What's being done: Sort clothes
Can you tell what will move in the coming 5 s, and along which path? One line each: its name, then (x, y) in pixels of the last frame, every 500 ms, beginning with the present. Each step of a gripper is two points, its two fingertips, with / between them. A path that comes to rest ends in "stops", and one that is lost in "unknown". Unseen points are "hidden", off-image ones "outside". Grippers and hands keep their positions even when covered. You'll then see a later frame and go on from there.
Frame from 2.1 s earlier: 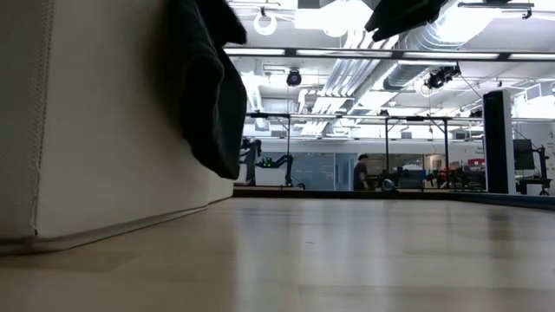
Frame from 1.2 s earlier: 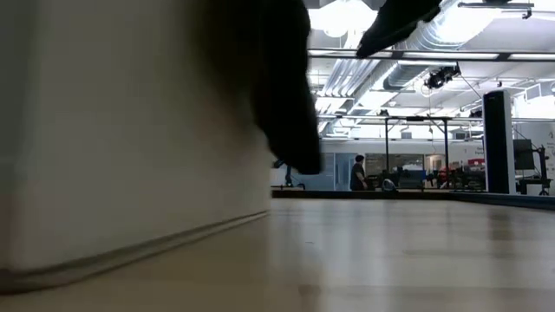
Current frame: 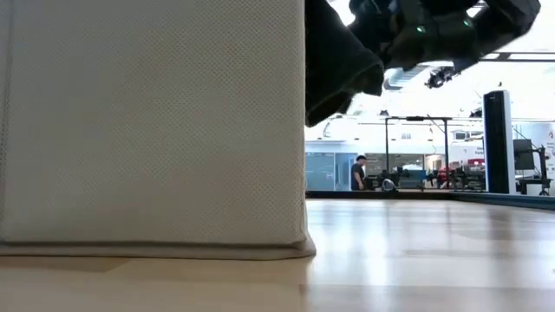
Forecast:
beige fabric bin: (139, 117) (150, 117) (160, 117) (169, 117) (176, 117) (172, 117) (150, 117) (128, 117) (121, 117) (125, 117) (107, 118)
black robot gripper: (334, 56)/(343, 68) (321, 49)/(329, 58) (309, 42)/(316, 49) outside outside outside outside outside outside (309, 41)/(311, 49) (245, 70)/(249, 76)

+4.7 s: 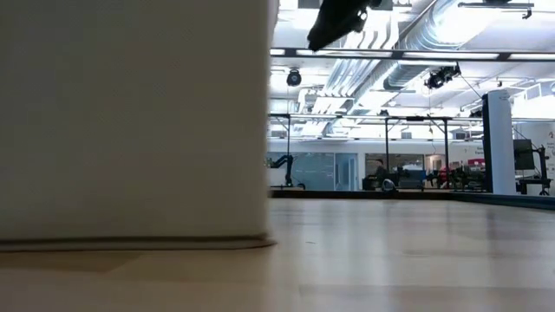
beige fabric bin: (126, 117) (95, 119) (88, 120) (88, 120) (88, 120) (81, 120) stops
black robot gripper: (309, 41)/(311, 49) (203, 89)/(208, 95) (226, 73)/(232, 80) outside outside outside outside outside outside (466, 0)/(459, 4) (467, 12)/(455, 18)

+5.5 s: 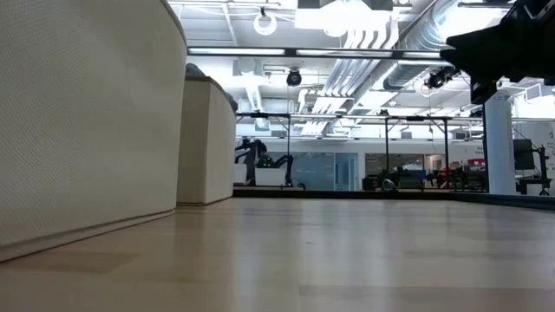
black robot gripper: (447, 41)/(441, 54) (441, 59)/(436, 71) (442, 64)/(436, 76) (449, 62)/(444, 72) (450, 63)/(447, 70) (448, 65)/(445, 71) stops

